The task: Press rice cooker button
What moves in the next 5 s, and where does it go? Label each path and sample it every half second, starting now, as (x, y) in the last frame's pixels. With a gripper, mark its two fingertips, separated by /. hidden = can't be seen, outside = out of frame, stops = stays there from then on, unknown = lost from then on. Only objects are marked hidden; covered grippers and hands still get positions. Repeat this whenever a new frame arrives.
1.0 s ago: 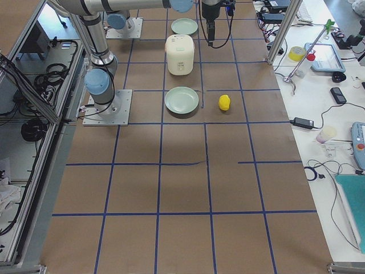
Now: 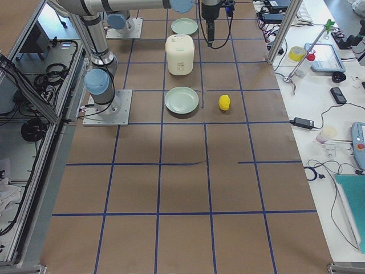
cream rice cooker: (180, 55) (180, 55) (180, 55) (180, 55) (180, 55) (180, 55) (180, 55) (180, 55) (180, 54) (180, 50) (180, 44)
black robot gripper: (210, 46)/(210, 45) (207, 43)/(207, 42) (202, 42)/(202, 41) (196, 42)/(196, 41) (189, 42)/(189, 41) (185, 46)/(185, 45) (182, 49)/(182, 48) (183, 50)/(183, 49) (184, 51)/(184, 49) (191, 48)/(191, 47) (201, 45)/(201, 43)

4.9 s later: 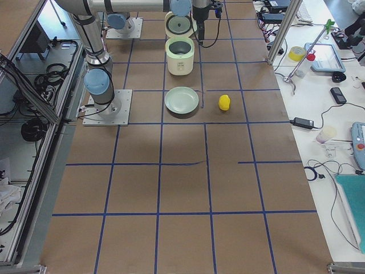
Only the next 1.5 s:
black robot gripper: (201, 45)/(201, 43) (203, 45)/(203, 44) (206, 45)/(206, 44) (208, 45)/(208, 44)

